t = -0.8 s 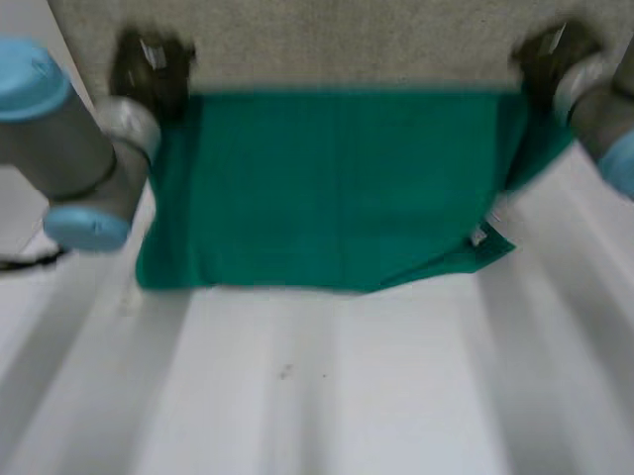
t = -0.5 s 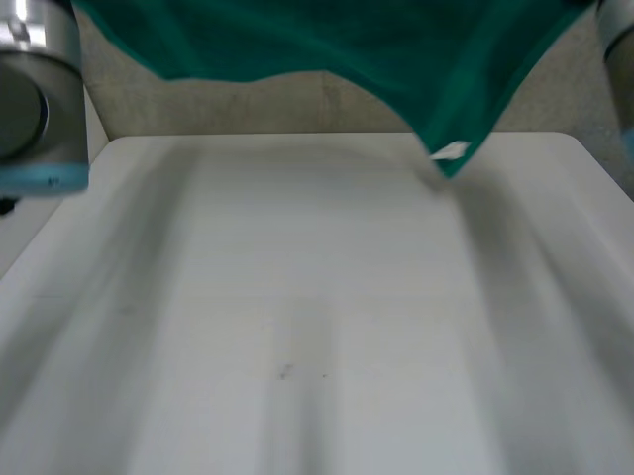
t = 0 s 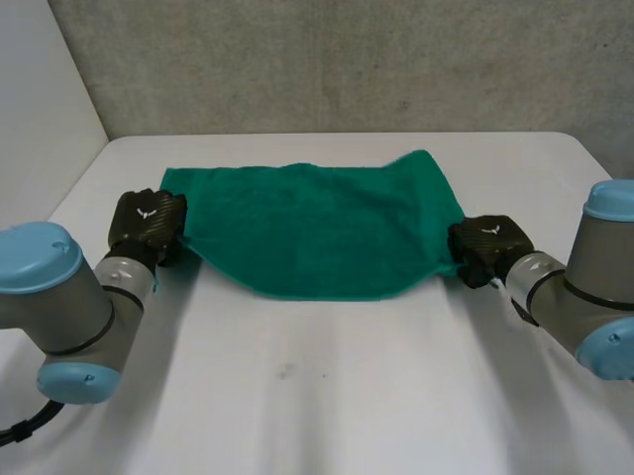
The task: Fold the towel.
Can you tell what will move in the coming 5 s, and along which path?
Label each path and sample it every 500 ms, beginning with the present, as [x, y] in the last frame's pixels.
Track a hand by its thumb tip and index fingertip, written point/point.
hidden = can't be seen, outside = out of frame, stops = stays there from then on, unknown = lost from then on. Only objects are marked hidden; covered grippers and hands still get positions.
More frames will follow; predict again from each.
green towel: [319, 228] [325, 228] [325, 225] [328, 234] [335, 258] [342, 283] [331, 176] [344, 236] [359, 290] [362, 272] [363, 267]
left robot hand: [172, 256]/[180, 236] [165, 253]/[173, 233] [169, 272]/[173, 249] [166, 280]/[170, 257] [157, 271]/[164, 252] [147, 263]/[158, 247] [142, 210]/[150, 191] [127, 307]/[143, 286] [158, 302]/[173, 279] [196, 239]/[212, 188] [203, 256]/[225, 181]
right robot hand: [467, 279]/[457, 257] [478, 293]/[471, 250] [507, 275]/[498, 250] [531, 266]/[521, 252] [550, 269]/[536, 254] [569, 273]/[551, 257] [545, 193]/[533, 174] [584, 296]/[565, 275] [575, 312]/[554, 291] [533, 247]/[516, 201] [533, 262]/[518, 213]

